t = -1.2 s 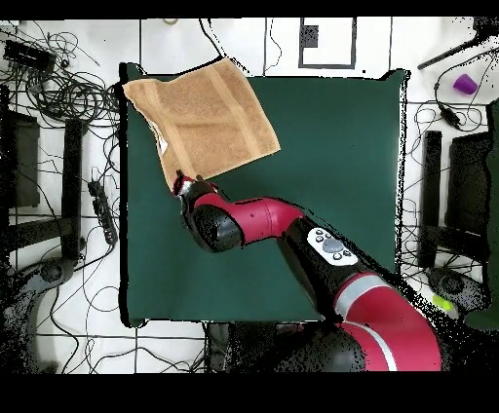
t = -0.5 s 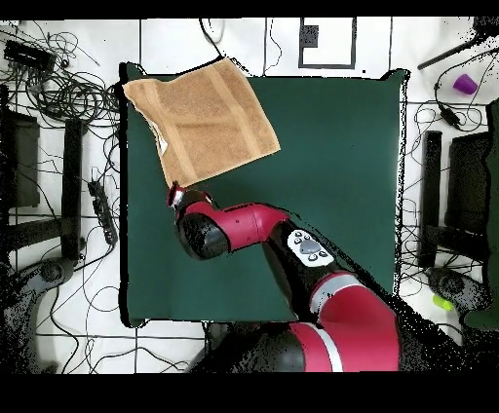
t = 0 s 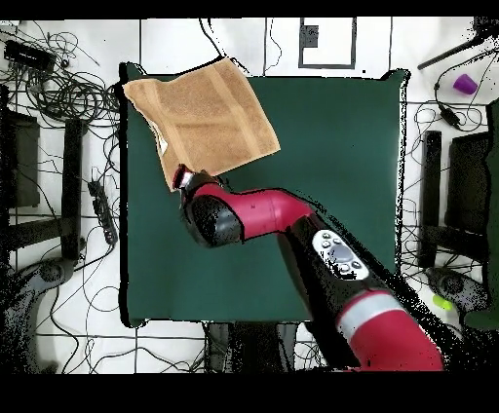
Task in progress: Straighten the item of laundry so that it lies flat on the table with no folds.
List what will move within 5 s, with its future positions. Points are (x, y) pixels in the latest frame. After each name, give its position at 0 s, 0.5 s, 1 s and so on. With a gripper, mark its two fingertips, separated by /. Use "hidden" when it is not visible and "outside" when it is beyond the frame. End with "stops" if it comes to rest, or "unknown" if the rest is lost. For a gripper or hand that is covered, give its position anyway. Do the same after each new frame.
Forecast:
gripper: (187, 166)/(202, 170) (205, 141)/(220, 150) (186, 88)/(202, 97) (187, 85)/(200, 94) (219, 102)/(230, 111) (223, 96)/(234, 104) (219, 89)/(230, 95) (220, 91)/(231, 96) (219, 99)/(231, 102) (229, 116)/(241, 118) (229, 121)/(242, 123)

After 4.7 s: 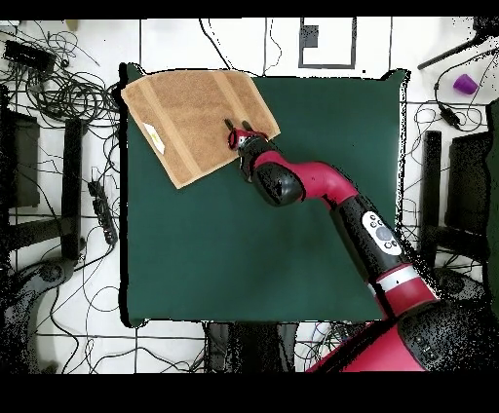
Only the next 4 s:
tan towel: (197, 118) (197, 118) (199, 119) (202, 121) (204, 124) (211, 130) (218, 137) (227, 145) (232, 150)
gripper: (230, 119)/(242, 121) (229, 122)/(242, 123) (229, 125)/(243, 125) (232, 135)/(246, 133) (229, 150)/(242, 144) (235, 160)/(248, 154) (246, 168)/(259, 162) (256, 174)/(269, 168) (263, 182)/(276, 177)

